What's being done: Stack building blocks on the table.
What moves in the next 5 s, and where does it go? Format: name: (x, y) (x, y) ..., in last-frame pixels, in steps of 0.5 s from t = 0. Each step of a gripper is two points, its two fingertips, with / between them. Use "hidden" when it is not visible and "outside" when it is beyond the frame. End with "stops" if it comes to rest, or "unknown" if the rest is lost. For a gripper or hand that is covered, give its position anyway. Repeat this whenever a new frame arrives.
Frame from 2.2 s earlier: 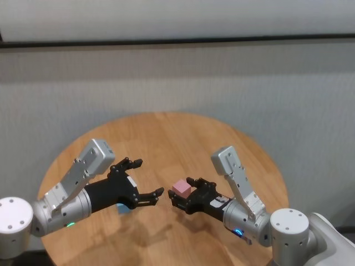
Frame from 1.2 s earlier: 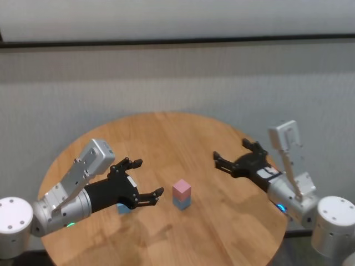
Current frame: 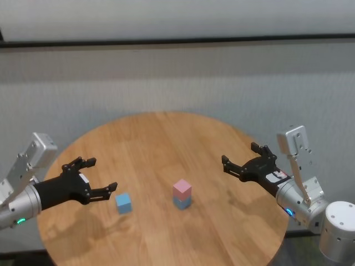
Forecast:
light blue cube: (124, 203) (124, 203) (124, 203) (124, 203) (124, 203) (124, 203) (124, 203) (124, 203) (124, 203) (122, 202) (122, 193)
robot's left gripper: (102, 160)/(121, 183) (109, 171)/(126, 194) (113, 177)/(129, 201) (116, 177)/(131, 201) (118, 182)/(132, 206) (118, 184)/(132, 208) (119, 185)/(133, 209) (121, 187)/(134, 210) (123, 192)/(132, 208) (121, 194)/(127, 204) (121, 182)/(128, 191)

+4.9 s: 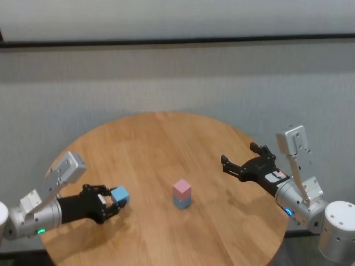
light blue cube: (120, 196) (131, 181) (144, 179) (157, 179) (170, 179) (175, 182) (180, 178) (183, 178) (184, 180) stops
robot's left gripper: (120, 185)/(127, 194) (132, 173)/(140, 182) (146, 170)/(154, 179) (156, 171)/(164, 180) (166, 172)/(175, 181) (172, 173)/(181, 182) (177, 170)/(185, 179) (180, 171)/(189, 180) stops

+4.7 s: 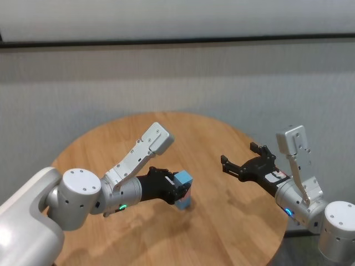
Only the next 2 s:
robot's left gripper: (180, 173)/(189, 182) (178, 168)/(191, 181) (161, 149)/(181, 168) (136, 136)/(159, 155) (130, 137)/(153, 155)

